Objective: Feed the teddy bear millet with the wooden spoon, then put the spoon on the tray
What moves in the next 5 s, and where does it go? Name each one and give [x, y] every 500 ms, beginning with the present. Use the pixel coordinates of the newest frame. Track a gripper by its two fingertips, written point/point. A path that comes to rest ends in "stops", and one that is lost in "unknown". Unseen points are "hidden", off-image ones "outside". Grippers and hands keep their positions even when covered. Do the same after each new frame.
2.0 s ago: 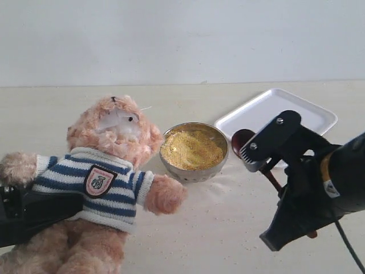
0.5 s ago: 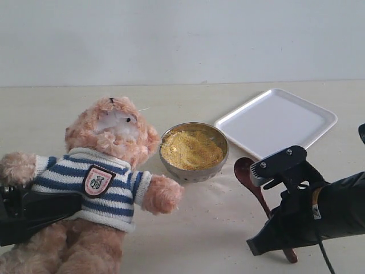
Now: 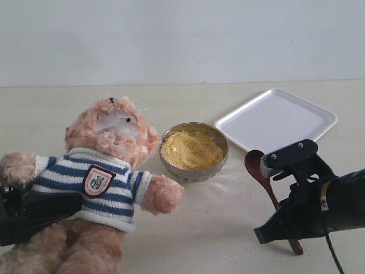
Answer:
wooden spoon: [273, 200] [275, 202] [259, 176] [243, 149] [233, 135] [231, 139] [229, 143] [230, 142] [236, 144] [224, 156] [220, 151]
robot's right gripper: [277, 223]/[284, 220] [279, 224]/[286, 221] [279, 147]/[286, 140] [257, 142]/[260, 134] [248, 144]/[248, 136] [250, 151]/[250, 144] [246, 161]/[246, 153] [232, 155]/[234, 148] [251, 151]/[252, 144] [233, 170]/[234, 163] [227, 164]/[229, 157]

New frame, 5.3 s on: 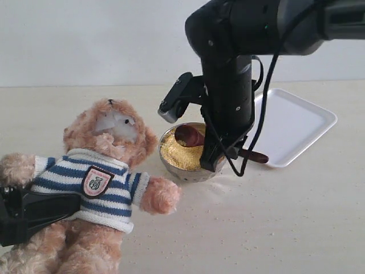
wooden spoon: [219, 146] [216, 129] [203, 115] [177, 111] [173, 126] [177, 105] [224, 52] [277, 79] [277, 92] [263, 109] [261, 128]
teddy bear in striped sweater: [86, 195] [86, 195] [86, 195] [87, 193] [92, 186] [92, 186] [91, 188] [91, 191] [90, 191] [90, 191] [82, 192]
robot's left gripper: [74, 199]/[82, 202] [74, 199]/[82, 202] [74, 199]/[82, 202] [74, 195]/[82, 198] [84, 189]/[90, 192] [84, 191]/[90, 193] [83, 192]/[89, 194] [82, 195]/[89, 198] [81, 195]/[88, 198] [81, 196]/[88, 199] [77, 196]/[84, 199]
robot's right gripper: [229, 158]/[232, 151] [227, 142]/[230, 135] [214, 131]/[219, 125] [180, 134]/[185, 128] [198, 148]/[199, 143] [189, 137]/[190, 132] [228, 75]/[232, 72] [277, 92]/[281, 91] [266, 126]/[269, 125] [255, 130]/[258, 130] [262, 125]/[277, 127]

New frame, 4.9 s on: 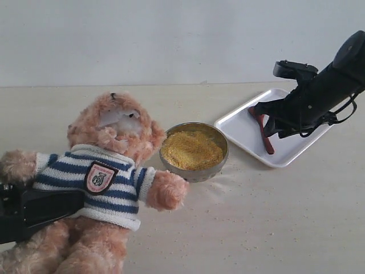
teddy bear in striped sweater: [88, 192] [57, 188] [77, 199] [88, 195] stops
robot's left gripper: [79, 196]/[86, 199] [41, 189]/[51, 190] [62, 200]/[71, 200] [57, 199]/[91, 192] [41, 147]/[71, 143] outside outside outside outside outside outside
robot's right gripper: [261, 133]/[277, 135] [262, 91]/[278, 91] [260, 52]/[276, 53] [259, 46]/[274, 48] [255, 42]/[270, 44] outside outside outside outside outside outside

